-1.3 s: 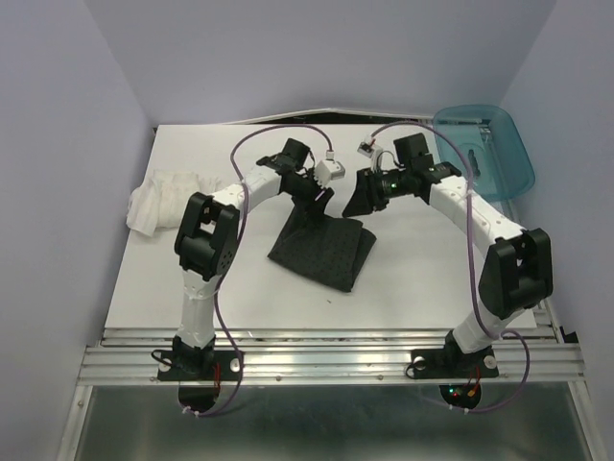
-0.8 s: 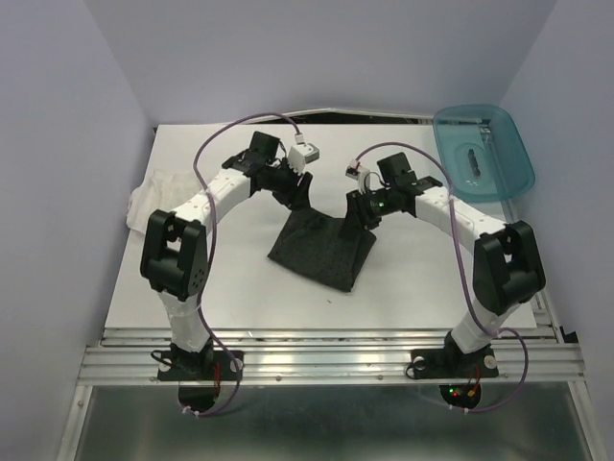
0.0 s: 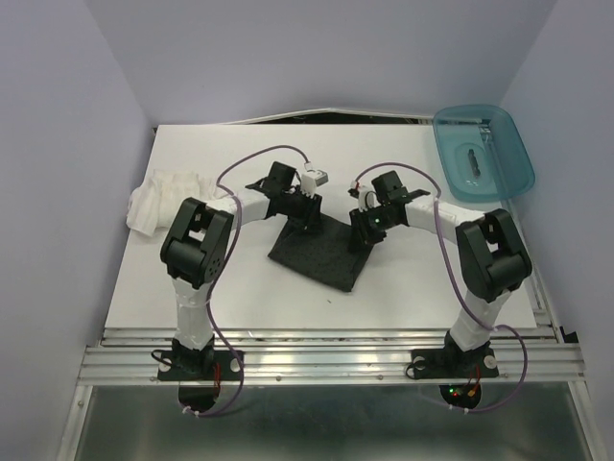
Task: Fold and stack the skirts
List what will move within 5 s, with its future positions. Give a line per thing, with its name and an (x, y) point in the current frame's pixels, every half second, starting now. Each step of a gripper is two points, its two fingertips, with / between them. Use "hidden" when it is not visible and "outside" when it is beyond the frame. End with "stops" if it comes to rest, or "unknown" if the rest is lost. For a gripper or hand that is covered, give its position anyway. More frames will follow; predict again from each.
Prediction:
dark grey dotted skirt: (322, 248) (326, 241) (332, 234) (332, 233) (336, 237) (346, 247) (346, 247) (346, 247) (340, 245) (333, 241) (330, 238)
robot's left gripper: (319, 227)/(324, 230) (316, 216)/(322, 217) (288, 185)/(304, 195) (236, 189)/(265, 196) (223, 193)/(254, 197) (226, 197)/(256, 200) (234, 203)/(263, 205) (244, 218)/(270, 219) (271, 234)/(291, 234) (293, 240)/(309, 238) (302, 241)/(316, 237)
robot's right gripper: (350, 251)/(353, 249) (346, 249)/(349, 248) (355, 221)/(363, 215) (309, 202)/(319, 197) (298, 222)/(306, 218) (305, 223)/(321, 217) (302, 205)/(318, 201) (310, 216)/(311, 216) (301, 219)/(301, 219) (297, 211)/(297, 211) (296, 203)/(296, 203)

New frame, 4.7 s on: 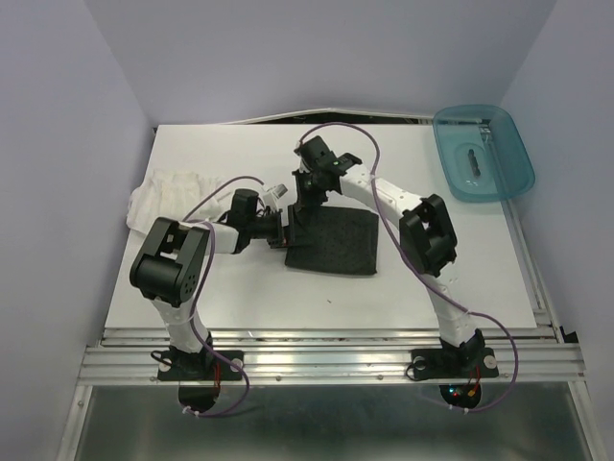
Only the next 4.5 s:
dark grey dotted skirt: (332, 239) (330, 237) (314, 220) (267, 183) (218, 162) (196, 168) (181, 191) (179, 190) stops
robot's left gripper: (299, 243)/(314, 240) (308, 243)/(322, 239) (301, 230)/(303, 230) (254, 184)/(256, 185) (212, 164)/(214, 165) (191, 169)/(193, 169) (168, 197)/(170, 197) (150, 194)/(166, 196) (98, 143)/(127, 149) (155, 174)/(183, 184)
robot's right gripper: (297, 210)/(297, 210) (295, 203)/(295, 203) (296, 191)/(321, 189) (343, 166)/(371, 166) (341, 179)/(369, 177) (340, 180)/(367, 178) (341, 185)/(368, 183) (340, 187)/(368, 184) (342, 190)/(369, 186) (354, 203)/(380, 196)

